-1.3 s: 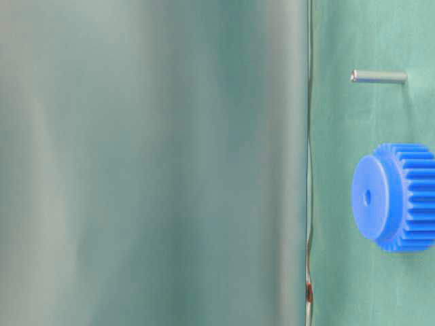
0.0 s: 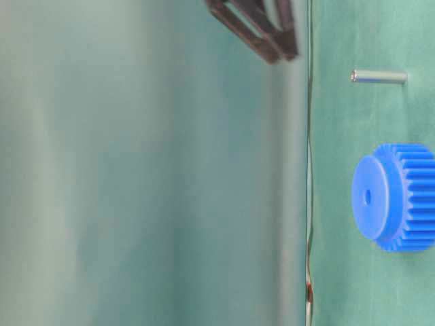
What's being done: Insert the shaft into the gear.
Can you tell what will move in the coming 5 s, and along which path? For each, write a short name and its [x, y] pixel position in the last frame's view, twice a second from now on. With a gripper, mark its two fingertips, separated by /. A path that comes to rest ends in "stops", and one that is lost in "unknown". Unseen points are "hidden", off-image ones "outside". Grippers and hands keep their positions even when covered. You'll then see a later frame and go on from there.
silver metal shaft: [379, 77] [379, 77] [378, 77] [367, 79] [328, 84] [305, 115] [307, 163] [315, 194] [333, 196] [351, 197] [377, 196]
black robot gripper: [292, 57]/[273, 60] [350, 73]/[326, 72] [368, 80]/[354, 78] [354, 81]/[348, 80] [314, 86]/[308, 84] [291, 116]/[286, 114] [292, 165]/[287, 163] [300, 196]/[295, 194] [319, 199]/[314, 196] [338, 201]/[333, 198] [364, 200]/[358, 198]

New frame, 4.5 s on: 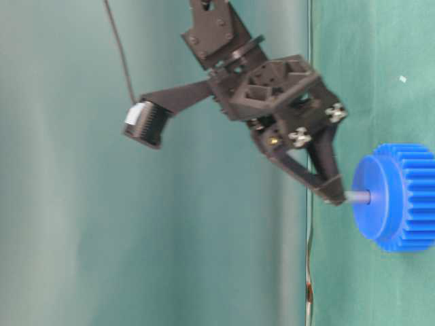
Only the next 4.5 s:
silver metal shaft: [352, 197] [379, 196] [381, 196] stops
black robot gripper: [339, 201]/[334, 198] [365, 200]/[360, 198] [366, 200]/[359, 197] [254, 181]/[248, 178] [169, 139]/[165, 137] [139, 52]/[137, 50] [143, 39]/[141, 38] [145, 32]/[143, 31] stops

